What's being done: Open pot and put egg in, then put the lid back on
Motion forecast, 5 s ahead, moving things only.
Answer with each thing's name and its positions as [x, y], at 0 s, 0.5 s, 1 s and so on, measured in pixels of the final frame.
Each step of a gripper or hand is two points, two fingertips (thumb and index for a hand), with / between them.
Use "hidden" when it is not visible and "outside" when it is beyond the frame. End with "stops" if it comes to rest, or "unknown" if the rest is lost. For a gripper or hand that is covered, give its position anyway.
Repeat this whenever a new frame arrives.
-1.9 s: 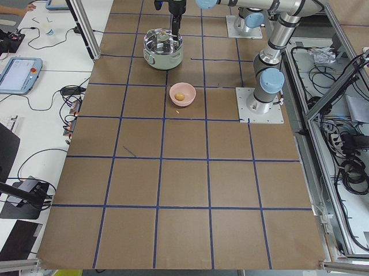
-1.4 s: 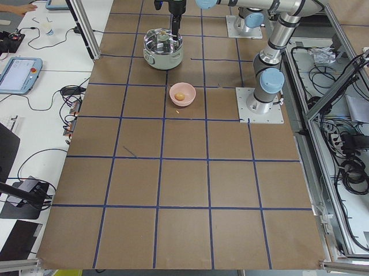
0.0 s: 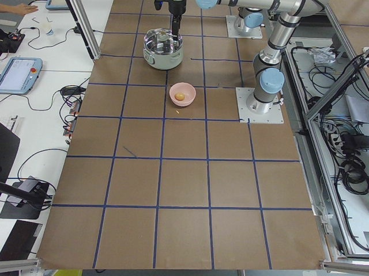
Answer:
hand on the left: [32, 5]/[38, 7] [32, 5]/[39, 7] [32, 5]/[39, 7] [32, 5]/[39, 7] [32, 5]/[39, 7] [27, 12]/[31, 15] [22, 20]/[22, 24] [17, 26]/[15, 31] stops
robot's right gripper: [166, 2]/outside [167, 2]/outside [166, 3]/outside [166, 4]/outside [165, 8]/[168, 0] [163, 9]/[167, 2] [163, 14]/[167, 6] [163, 22]/[167, 15] [162, 31]/[167, 24] [160, 38]/[165, 31] [162, 30]/[166, 22]

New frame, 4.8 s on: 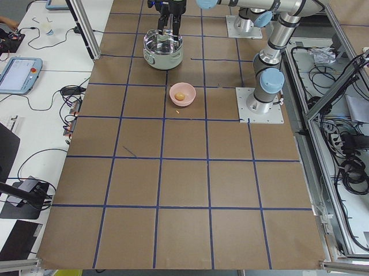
robot's left gripper: [176, 41]/[177, 29] [176, 41]/[177, 29] [176, 41]/[177, 29] [176, 41]/[177, 30] [179, 55]/[178, 43] [182, 82]/[181, 71] [188, 98]/[187, 86] [188, 100]/[187, 88] [188, 101]/[187, 89] stops
robot's right gripper: [160, 36]/[165, 28] [162, 18]/[166, 10] [164, 7]/outside [164, 5]/outside [164, 4]/outside [162, 9]/[166, 1] [160, 29]/[165, 22] [163, 41]/[167, 33] [162, 41]/[165, 32] stops

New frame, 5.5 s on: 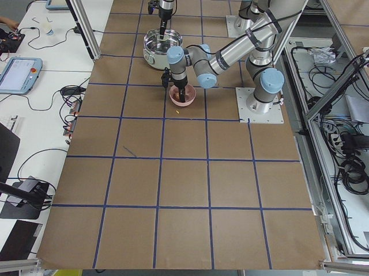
glass pot lid: [163, 40] [163, 27] [163, 14] [163, 1] [164, 0] stops
hand on the left: [18, 26]/[16, 31] [18, 26]/[16, 31] [18, 26]/[16, 31] [18, 26]/[16, 31] [18, 26]/[16, 31] [18, 26]/[16, 31] [18, 26]/[16, 31] [15, 22]/[14, 27] [10, 16]/[11, 21] [6, 12]/[9, 17] outside
robot's left gripper: [184, 102]/[184, 91] [182, 101]/[183, 90] [181, 102]/[182, 91] [181, 102]/[182, 91] [182, 102]/[183, 91] [182, 103]/[183, 93] [180, 103]/[181, 93] [179, 103]/[180, 94] [179, 102]/[180, 96] [179, 102]/[180, 96] [177, 98]/[178, 92]
robot's right gripper: [161, 41]/[163, 33] [161, 39]/[162, 34] [157, 22]/[159, 17] outside outside outside stops

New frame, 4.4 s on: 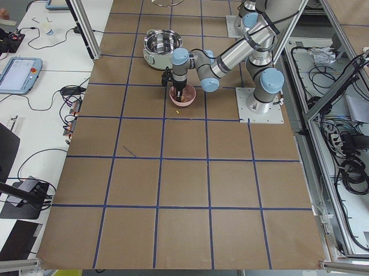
brown egg: [182, 98] [181, 91] [180, 83] [174, 59] [169, 41] [165, 48] [165, 49] [165, 49] [165, 45] stops
glass pot lid: [167, 1] [167, 1] [167, 1] hidden hidden hidden hidden hidden hidden [165, 20] [164, 30]
hand on the left: [6, 12]/[9, 17] outside outside outside outside [21, 21]/[18, 26] stops
robot's left gripper: [179, 102]/[180, 96] [177, 100]/[178, 94] [178, 86]/[179, 80] [172, 52]/[173, 46] [164, 44]/[166, 40] [162, 51]/[165, 47] [163, 53]/[165, 48] [164, 47]/[169, 39] [173, 35]/[177, 25] [184, 37]/[186, 26] [183, 40]/[186, 29]
robot's right gripper: outside outside outside outside outside outside outside outside [167, 3]/outside [163, 18]/[166, 14] [162, 31]/[165, 27]

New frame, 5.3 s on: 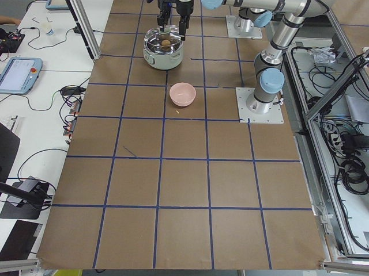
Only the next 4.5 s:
robot's right gripper: [162, 33]/[165, 30] [163, 35]/[165, 32] [163, 37]/[165, 32] [164, 38]/[166, 33] [164, 38]/[166, 34] [163, 38]/[166, 34] [162, 39]/[166, 33] [159, 30]/[162, 24] [156, 4]/outside outside

